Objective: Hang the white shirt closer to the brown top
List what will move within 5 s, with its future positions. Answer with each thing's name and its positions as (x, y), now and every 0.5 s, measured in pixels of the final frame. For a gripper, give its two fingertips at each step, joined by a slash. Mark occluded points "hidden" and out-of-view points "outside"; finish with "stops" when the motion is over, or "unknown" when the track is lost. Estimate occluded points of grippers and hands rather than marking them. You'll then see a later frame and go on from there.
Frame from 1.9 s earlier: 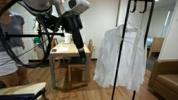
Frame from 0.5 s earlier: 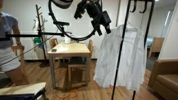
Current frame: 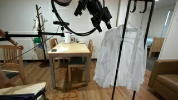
white shirt on a hanger: (122, 57) (122, 57) (122, 57) (122, 57) (122, 57) (122, 57) (122, 57) (122, 56) (121, 54) (118, 52) (110, 60)
gripper: (110, 29)/(101, 32) (113, 19)/(104, 24) (115, 14)/(106, 19) (117, 16)/(108, 20) (119, 17)/(110, 20) (123, 24)/(115, 25) (118, 29)/(113, 29) (118, 29)/(117, 29) (120, 28)/(119, 28) (122, 22)/(121, 22) (114, 30)/(113, 30)

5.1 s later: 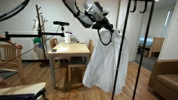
white shirt on a hanger: (109, 62) (104, 65) (99, 65) (105, 57) (112, 57) (120, 48) (131, 46) (132, 46) (138, 47) (143, 45) (149, 51)
gripper: (113, 32)/(113, 32) (110, 37)/(109, 37) (107, 32)/(107, 32) (116, 20)/(115, 20) (118, 19)/(117, 19) outside outside outside outside outside outside

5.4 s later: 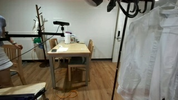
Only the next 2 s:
white shirt on a hanger: (154, 57) (152, 57) (143, 54) (149, 56) (154, 57)
gripper: outside/(139, 1) (135, 5)/(126, 10) (125, 11)/(115, 16) (122, 21)/(112, 27) (95, 40)/(87, 42)

